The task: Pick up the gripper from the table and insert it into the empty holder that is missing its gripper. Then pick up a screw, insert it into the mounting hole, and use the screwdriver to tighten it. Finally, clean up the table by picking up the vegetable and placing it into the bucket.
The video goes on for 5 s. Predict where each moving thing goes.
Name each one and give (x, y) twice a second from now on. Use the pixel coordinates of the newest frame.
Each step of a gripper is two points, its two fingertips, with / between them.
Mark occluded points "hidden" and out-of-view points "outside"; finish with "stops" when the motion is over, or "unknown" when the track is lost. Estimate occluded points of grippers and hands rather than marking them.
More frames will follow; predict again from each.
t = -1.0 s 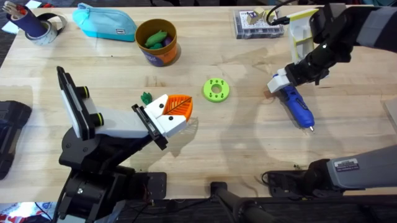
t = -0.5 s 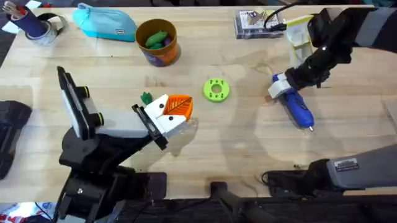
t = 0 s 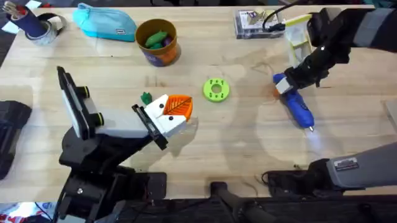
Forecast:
blue electric screwdriver: (293, 102) (297, 84) (310, 24) (208, 20) (164, 37) (146, 47) (145, 47) (145, 47) (145, 49) (140, 41) (156, 27)
robot's right gripper: (283, 93)/(288, 90) (291, 72)/(291, 72) outside outside (142, 13)/(142, 13) (134, 23)/(134, 23) (133, 27)/(133, 27) (131, 29)/(131, 29) (134, 32)/(134, 32) (133, 35)/(133, 35) outside

